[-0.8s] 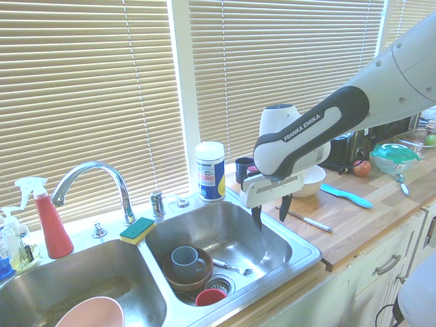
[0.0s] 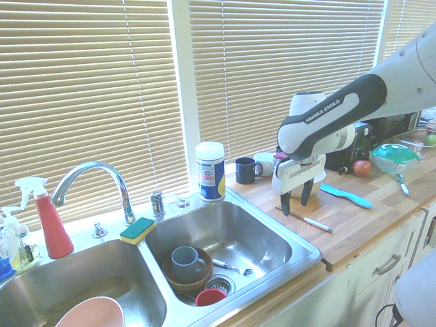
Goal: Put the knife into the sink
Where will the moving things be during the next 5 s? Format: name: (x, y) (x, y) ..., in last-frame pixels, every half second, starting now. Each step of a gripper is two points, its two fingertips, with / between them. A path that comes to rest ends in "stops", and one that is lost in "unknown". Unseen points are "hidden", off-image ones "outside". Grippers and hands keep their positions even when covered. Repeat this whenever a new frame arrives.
silver table knife: (305, 219) (305, 219) (305, 219) (305, 219) (305, 219) (305, 219) (305, 219) (306, 219) (300, 221) (297, 211) (278, 207)
robot gripper: (286, 216)/(304, 206) (303, 222)/(318, 209) (321, 228)/(332, 213) (316, 231)/(328, 217) (310, 234)/(323, 220) (308, 235)/(322, 222) (309, 234)/(320, 224) (310, 232)/(316, 227) (311, 230)/(315, 227) (308, 219)/(312, 217) (287, 215)/(292, 213)

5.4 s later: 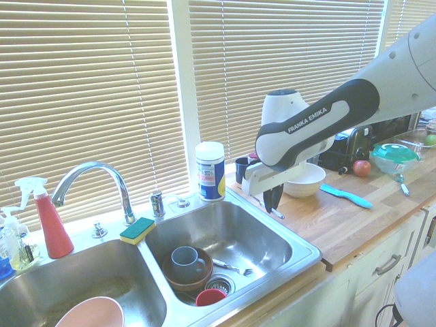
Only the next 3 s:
silver table knife: (262, 204) (228, 222) (223, 232) (221, 241) (219, 249) (218, 257) (218, 260)
robot gripper: (269, 213)/(275, 210) (235, 233)/(241, 230) (230, 244)/(236, 241) (228, 254)/(233, 251) (225, 263)/(230, 260) (224, 270)/(229, 268) (224, 273)/(228, 272)

